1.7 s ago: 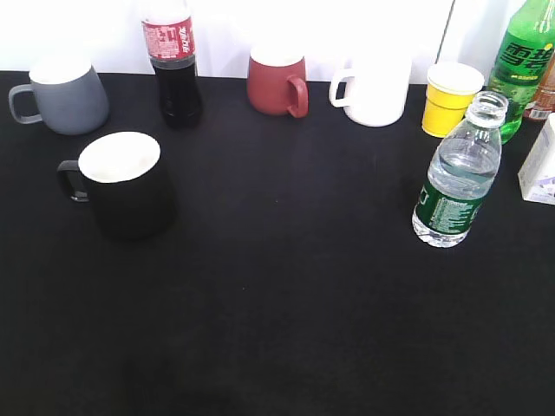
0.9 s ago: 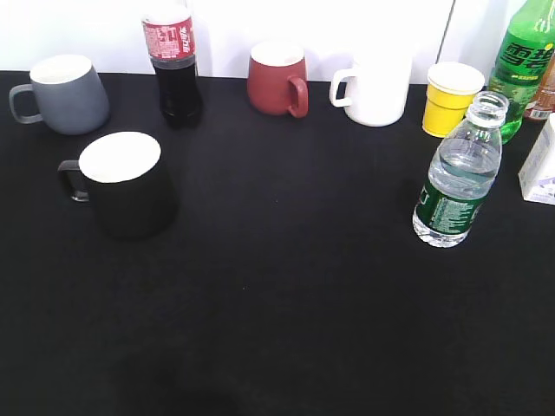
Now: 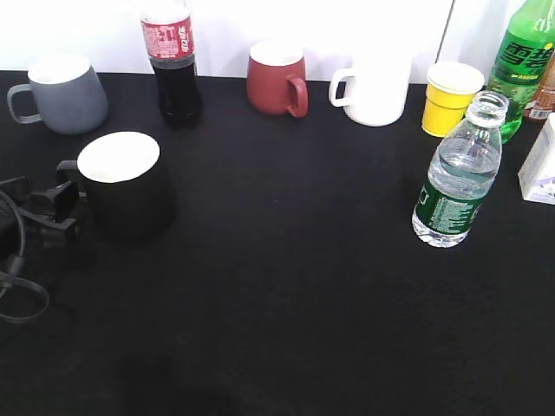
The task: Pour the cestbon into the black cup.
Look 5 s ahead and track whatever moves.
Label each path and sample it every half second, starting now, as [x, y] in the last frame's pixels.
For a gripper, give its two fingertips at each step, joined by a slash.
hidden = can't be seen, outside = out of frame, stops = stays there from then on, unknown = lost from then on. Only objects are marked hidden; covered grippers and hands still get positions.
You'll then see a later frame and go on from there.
black cup: [125, 185] [128, 181] [144, 181] [164, 177] [180, 168] [193, 160] [194, 161] [196, 165] [196, 165] [212, 174] [309, 193]
cestbon water bottle: [459, 172] [459, 172] [459, 172] [459, 172] [459, 172] [459, 172] [459, 172] [459, 172] [459, 171] [469, 150] [502, 69]
robot's left gripper: [26, 187]/[66, 189] [41, 172]/[76, 174] [101, 154]/[108, 155] [123, 155]/[127, 156] [165, 112]/[168, 113] [165, 112]/[168, 113] [165, 112]/[168, 113] [169, 115]/[172, 116] [169, 115]/[172, 116] [169, 115]/[172, 116] [293, 122]/[296, 125]
robot's right gripper: outside outside outside outside outside outside outside outside [444, 211]/[490, 195] [416, 193]/[445, 180] [457, 76]/[496, 38]

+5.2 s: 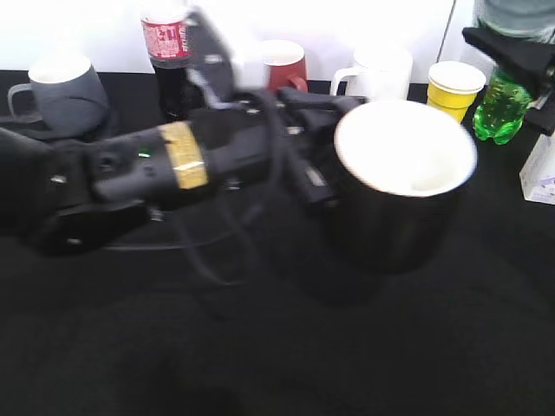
black cup: [395, 185] [412, 182] [418, 206] [334, 177] [249, 149] [182, 128] [183, 140] [184, 150] stops
cestbon water bottle: [519, 12] [515, 34] [509, 45] [512, 33] [516, 20] [514, 21] [488, 75] [465, 122] [453, 137] stops
robot's left gripper: [360, 111]/[364, 114] [370, 109]/[374, 111] [380, 129]/[384, 132] [370, 131]/[374, 134] [319, 80]/[323, 82] [129, 112]/[133, 113] [138, 129]/[156, 133] [85, 129]/[109, 136] [90, 137]/[113, 144] [61, 193]/[88, 198] outside
robot's right gripper: [470, 23]/outside [480, 31]/outside [485, 33]/outside [487, 22]/outside [475, 6]/outside outside outside [420, 156]/[449, 145] [424, 177]/[459, 163] [538, 161]/outside outside

